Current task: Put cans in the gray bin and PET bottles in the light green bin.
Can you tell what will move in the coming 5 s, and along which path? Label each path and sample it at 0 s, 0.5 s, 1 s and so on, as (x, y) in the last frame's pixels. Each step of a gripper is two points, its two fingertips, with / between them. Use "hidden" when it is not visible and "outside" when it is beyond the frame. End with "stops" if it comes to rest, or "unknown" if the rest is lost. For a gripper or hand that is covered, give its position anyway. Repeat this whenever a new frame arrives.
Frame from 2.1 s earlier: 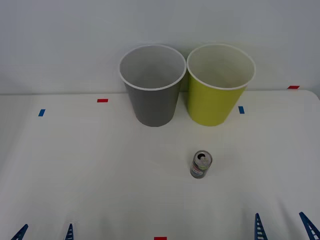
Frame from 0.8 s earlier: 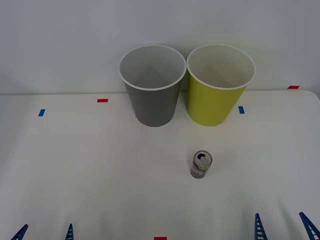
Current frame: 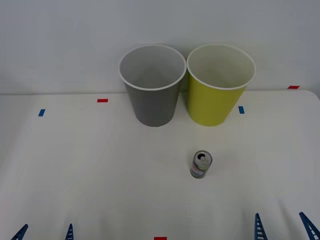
robot's right gripper: (257, 216)/(297, 215) (257, 216)/(297, 215) (257, 216)/(297, 215) (257, 216)/(297, 215) (257, 216)/(297, 215) (251, 225)/(289, 224) (224, 222)/(260, 214) (203, 201)/(235, 189) (200, 186)/(231, 176) (194, 177)/(224, 168) (188, 169)/(218, 160)

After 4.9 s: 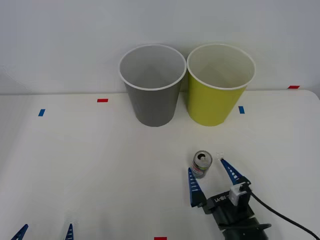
open soda can: (201, 164) (201, 164) (201, 164) (203, 164) (204, 164) (207, 158) (211, 148) (210, 122) (201, 96) (173, 66) (163, 45)
robot's right gripper: (188, 171)/(219, 162) (186, 164)/(216, 155) (184, 164)/(214, 154) (187, 159)/(209, 152) (198, 156)/(199, 155) (199, 149)/(200, 149) (203, 139)/(204, 138) (201, 113)/(202, 113) (191, 87)/(192, 86) (162, 56)/(163, 56) (152, 34)/(153, 34)

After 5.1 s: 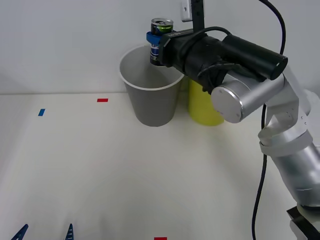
open soda can: (162, 42) (159, 59) (156, 76) (153, 92) hidden hidden hidden hidden hidden hidden hidden
robot's right gripper: (151, 33)/(152, 33) (142, 31)/(143, 31) (143, 28)/(145, 28) (128, 32)/(155, 25) (124, 35)/(154, 27) (145, 67)/(176, 56) (179, 97)/(209, 87) (197, 121)/(228, 116) (213, 139)/(244, 134) (236, 170)/(267, 168) (236, 182)/(269, 181)

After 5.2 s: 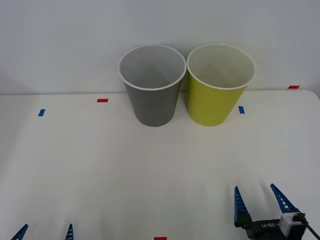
robot's right gripper: (236, 189)/(268, 186) (242, 212)/(277, 206) (245, 226)/(280, 219) stops

